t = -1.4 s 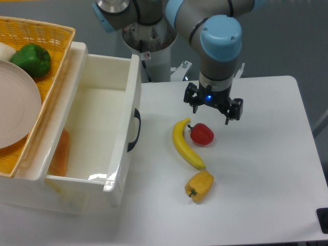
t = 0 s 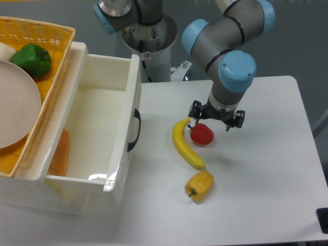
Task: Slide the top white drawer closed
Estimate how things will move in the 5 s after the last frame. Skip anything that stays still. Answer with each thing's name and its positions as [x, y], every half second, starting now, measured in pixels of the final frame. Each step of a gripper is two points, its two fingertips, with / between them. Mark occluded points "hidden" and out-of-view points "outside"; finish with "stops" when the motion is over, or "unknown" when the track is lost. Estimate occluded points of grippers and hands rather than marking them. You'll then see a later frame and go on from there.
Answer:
white drawer with black handle: [93, 124] [93, 124] [93, 124] [93, 124] [93, 124] [93, 124] [93, 124] [93, 124] [93, 123] [88, 123] [80, 122]
flat orange food item: [58, 153] [58, 153] [58, 153] [58, 153] [58, 153] [58, 153] [58, 153] [58, 153] [58, 153] [53, 153] [48, 153]
gripper: [226, 127]/[198, 121] [216, 136]/[189, 133] [201, 142]/[173, 138] [185, 146]/[157, 142] [177, 148]/[149, 142] [179, 147]/[151, 142] [180, 148]/[152, 143] [178, 148]/[150, 143] [175, 148]/[147, 143] [171, 148]/[143, 143] [163, 149]/[135, 142]

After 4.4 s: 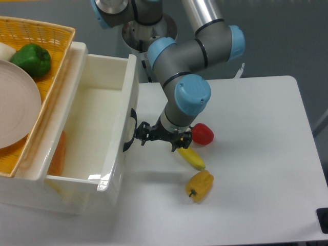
white drawer with black handle: [90, 123] [83, 122] [73, 121] [63, 119] [56, 118] [52, 118] stops
flat orange food item: [55, 153] [48, 153] hidden hidden hidden hidden hidden hidden hidden hidden hidden
gripper: [171, 148]/[144, 143] [165, 149]/[137, 142] [153, 149]/[126, 141] [145, 149]/[117, 140] [137, 148]/[109, 138] [133, 147]/[106, 138] [132, 147]/[105, 137] [133, 146]/[105, 137] [132, 145]/[105, 136] [132, 145]/[105, 136] [147, 144]/[119, 136]

